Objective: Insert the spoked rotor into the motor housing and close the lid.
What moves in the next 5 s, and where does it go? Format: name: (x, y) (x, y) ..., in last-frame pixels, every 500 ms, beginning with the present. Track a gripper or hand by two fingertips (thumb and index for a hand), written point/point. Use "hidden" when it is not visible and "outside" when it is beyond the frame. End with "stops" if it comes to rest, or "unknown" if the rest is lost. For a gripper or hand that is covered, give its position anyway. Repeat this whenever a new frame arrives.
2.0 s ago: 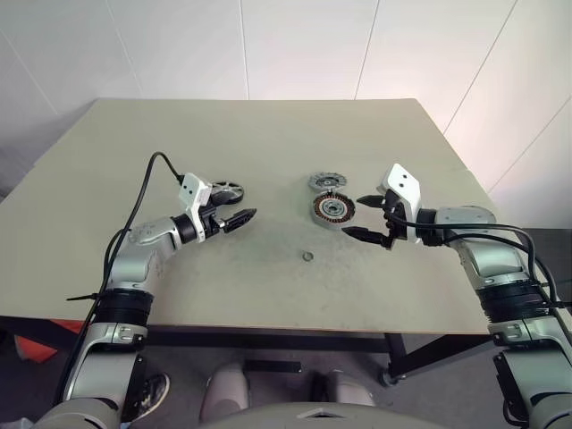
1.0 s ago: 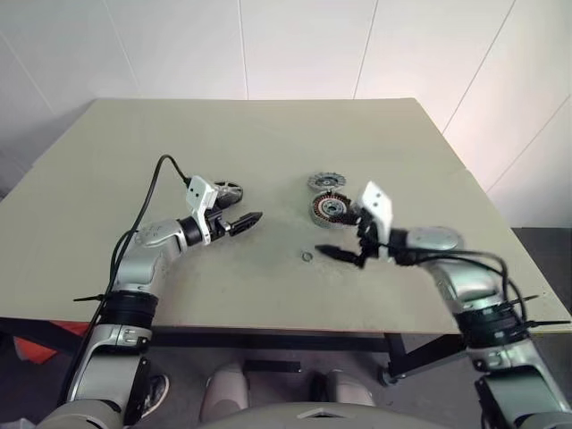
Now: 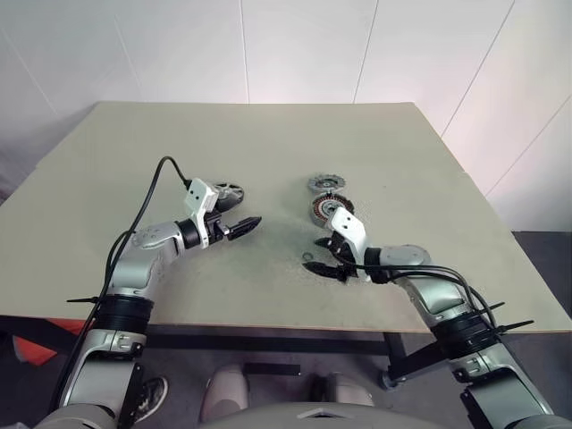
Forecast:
small metal bearing ring: (307, 256) (307, 255) (306, 253) (321, 249) (357, 240) (372, 239) (371, 238) (365, 235) stops
left gripper: (239, 198)/(262, 217) (239, 198)/(262, 217) (238, 198)/(261, 217) (238, 199)/(261, 217) (238, 200)/(261, 218) (239, 201)/(262, 219) (239, 203)/(262, 219) (236, 206)/(260, 220) (235, 207)/(259, 221) stops
right gripper: (314, 242)/(302, 264) (314, 244)/(305, 261) (307, 246)/(301, 258) (320, 243)/(314, 251) (357, 229)/(348, 240) (361, 199)/(352, 215) (351, 214)/(348, 229) (341, 212)/(341, 225) (336, 213)/(335, 229) (334, 214)/(333, 231) (336, 216)/(338, 228)

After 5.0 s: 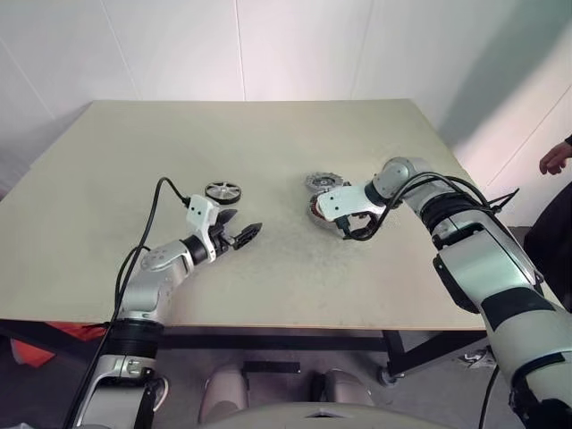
small metal bearing ring: (366, 235) (368, 236) (363, 233) (365, 232) (362, 232) (366, 235) (364, 233) (369, 237) (376, 237) (349, 234) (303, 231)
motor housing with copper coils: (330, 210) (332, 211) (310, 210) (285, 219) (282, 238) (286, 238) (282, 237) (288, 238) stops
grey round motor lid: (324, 181) (326, 182) (299, 182) (270, 189) (265, 204) (270, 206) (266, 207) (272, 208) stops
left gripper: (238, 210)/(263, 224) (236, 217)/(262, 230) (243, 216)/(268, 228) (242, 215)/(266, 229) (204, 211)/(231, 222) (223, 209)/(248, 221) (247, 205)/(271, 221) (245, 211)/(268, 227) (243, 211)/(266, 226) (242, 210)/(264, 225) (240, 207)/(264, 223)
right gripper: (336, 216)/(338, 228) (337, 217)/(338, 226) (317, 216)/(319, 225) (293, 225)/(296, 234) (290, 242)/(298, 257) (282, 166)/(281, 207) (367, 223)/(349, 248) (376, 222)/(355, 242) (376, 232)/(369, 239) (348, 232)/(345, 236) (302, 228)/(299, 232)
human hand: (548, 166)/(542, 174) (555, 169)/(549, 175) (549, 163)/(542, 169) (548, 163)/(542, 169) (543, 164)/(537, 170) (551, 171)/(545, 178) (549, 170)/(542, 176) (561, 174)/(554, 181) (567, 182)/(559, 187) outside outside

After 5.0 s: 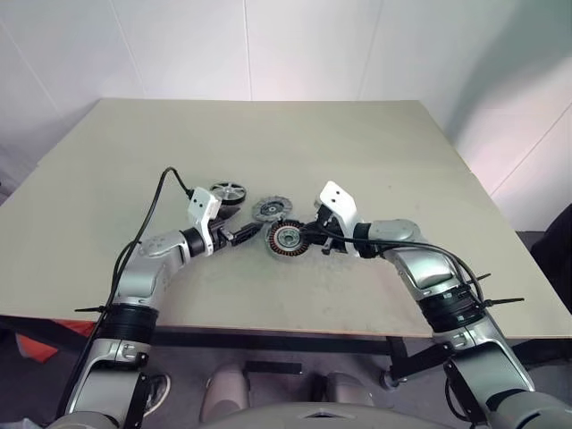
small metal bearing ring: (303, 231) (289, 236) stops
left gripper: (240, 207)/(264, 223) (238, 209)/(260, 224) (237, 208)/(260, 224) (237, 208)/(259, 224) (237, 208)/(259, 224) (236, 208)/(259, 224) (236, 208)/(259, 224) (236, 207)/(258, 223) (233, 206)/(256, 220) (225, 204)/(250, 212) (218, 205)/(242, 205)
right gripper: (302, 228)/(299, 232) (288, 233)/(284, 238) (293, 222)/(281, 245) (294, 215)/(282, 235) (291, 214)/(284, 223) (285, 231)/(282, 234) (288, 228)/(286, 231) (292, 225)/(290, 228) (292, 222)/(290, 225) (290, 216)/(289, 218) (293, 211)/(291, 214)

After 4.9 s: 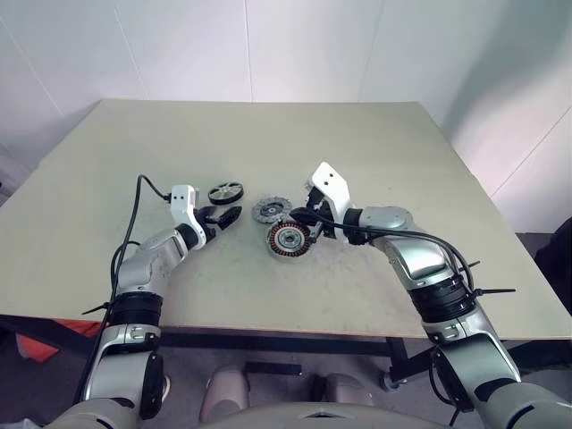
small metal bearing ring: (289, 237) (289, 237) (290, 238) (292, 238) (290, 237) (290, 237) (291, 237) (291, 238) (291, 238) (292, 238) (300, 238)
motor housing with copper coils: (288, 240) (289, 240) (290, 240) (292, 240) (290, 240) (290, 240) (291, 240) (291, 240) (291, 240) (292, 240) (299, 240)
spoked rotor: (225, 193) (227, 191) (230, 189) (240, 186) (258, 186) (264, 186) (253, 183) (252, 181) (250, 183) (250, 183) (257, 182)
left gripper: (217, 206)/(242, 206) (222, 199)/(239, 197) (227, 192)/(236, 188) (240, 181)/(243, 175) (258, 176)/(258, 170) (263, 178)/(263, 172) (252, 188)/(253, 182) (244, 196)/(247, 189) (227, 194)/(229, 187) (215, 189)/(218, 182) (243, 184)/(242, 176)
right gripper: (290, 212)/(289, 214) (303, 207)/(301, 210) (315, 203)/(313, 206) (343, 195)/(341, 197) (355, 192)/(353, 195) (339, 184)/(337, 186) (336, 187)/(334, 190) stops

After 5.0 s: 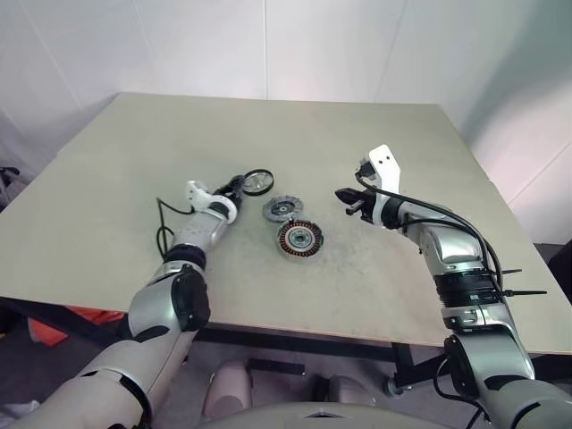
spoked rotor: (257, 182) (266, 180) (268, 178) (269, 161) (282, 170) (295, 187) (307, 209) (309, 226) (305, 227) (307, 232) (309, 232)
left gripper: (243, 184)/(242, 176) (260, 182)/(262, 173) (261, 183)/(263, 178) (260, 166)/(263, 167) (270, 169)/(271, 174) (284, 184)/(284, 185) (296, 206)/(296, 202) (297, 222)/(297, 217) (289, 233)/(297, 215) (272, 216)/(272, 198) (210, 160)/(223, 162)
right gripper: (336, 190)/(334, 193) (339, 193)/(337, 195) (342, 190)/(340, 193) (357, 189)/(355, 192) (397, 190)/(396, 193) (409, 195)/(407, 198) (415, 198)/(413, 201) (419, 195)/(417, 198) (418, 191)/(416, 194) (416, 190)/(414, 193) (343, 209)/(341, 213)

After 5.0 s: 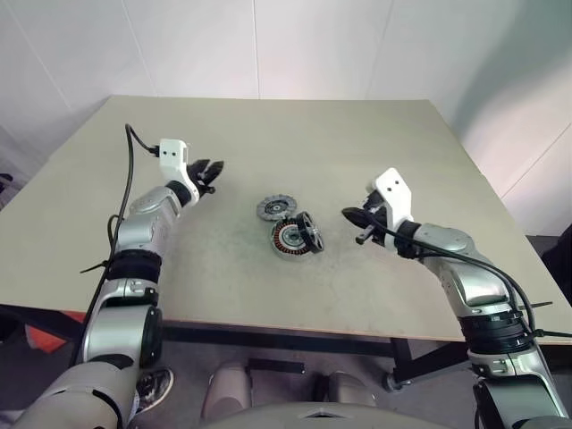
spoked rotor: (309, 232) (304, 233) (296, 235) (294, 236) (296, 235) (295, 235) (293, 235) stops
left gripper: (210, 160)/(223, 162) (211, 177)/(223, 177) (198, 182)/(211, 180) (201, 187)/(215, 186) (210, 188)/(223, 187) stops
right gripper: (343, 209)/(341, 213) (302, 219)/(300, 222) (272, 229)/(271, 232) (273, 219)/(271, 222) (299, 191)/(297, 195) (303, 199)/(301, 202) (301, 215)/(300, 219) (300, 228)/(299, 231) (292, 222)/(291, 226) (289, 232)/(287, 235) (288, 232)/(286, 236)

